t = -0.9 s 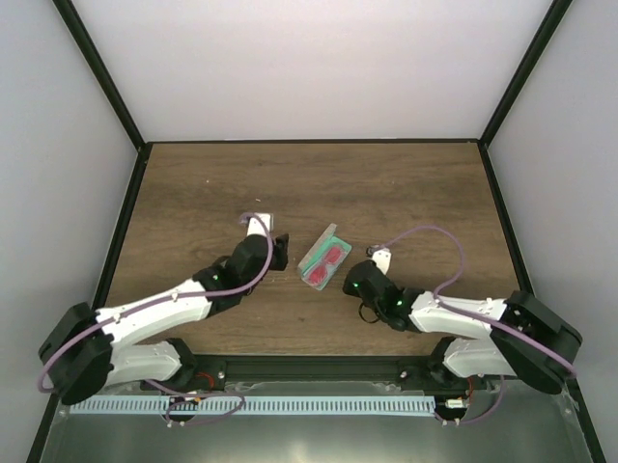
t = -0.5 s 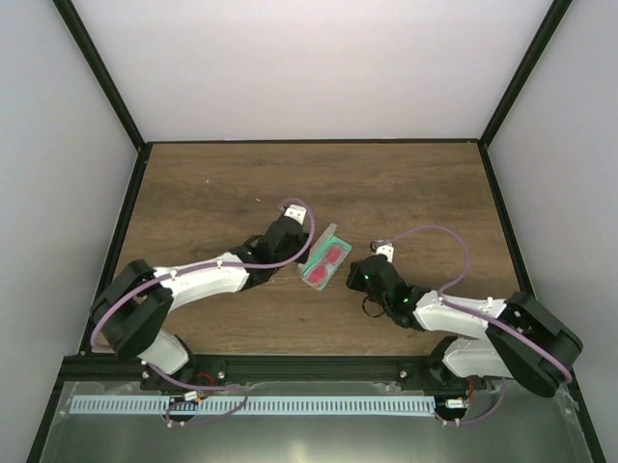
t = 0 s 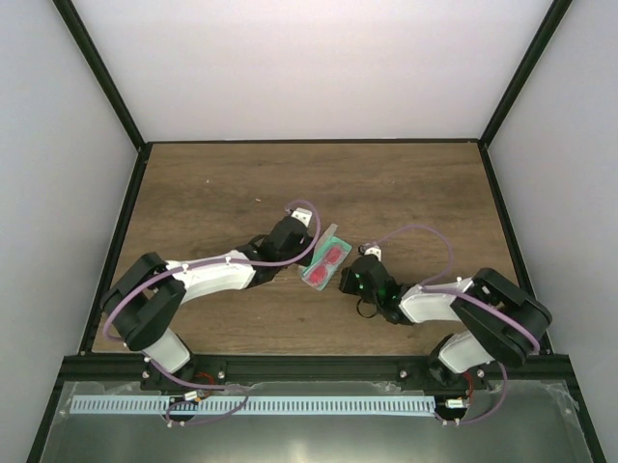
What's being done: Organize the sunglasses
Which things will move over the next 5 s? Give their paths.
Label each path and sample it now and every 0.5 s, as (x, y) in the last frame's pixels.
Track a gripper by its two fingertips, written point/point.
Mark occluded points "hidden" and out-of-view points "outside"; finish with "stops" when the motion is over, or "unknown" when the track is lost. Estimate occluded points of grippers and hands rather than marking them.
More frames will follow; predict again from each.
robot's left gripper: (302, 235)/(315, 240) (305, 236)/(319, 241) (312, 241)/(326, 247) (313, 249)/(327, 254) (305, 258)/(319, 263) (280, 247)/(300, 253) (259, 239)/(292, 245) (248, 243)/(283, 249) (220, 229)/(259, 232) (171, 226)/(209, 219) (156, 227)/(191, 217)
robot's right gripper: (344, 270)/(344, 270) (338, 270)/(338, 270) (338, 270)/(338, 270) (338, 270)/(338, 270) (339, 268)/(339, 268) (363, 259)/(370, 260) (380, 242)/(407, 244) (411, 217)/(440, 221) (411, 211)/(446, 214) stops

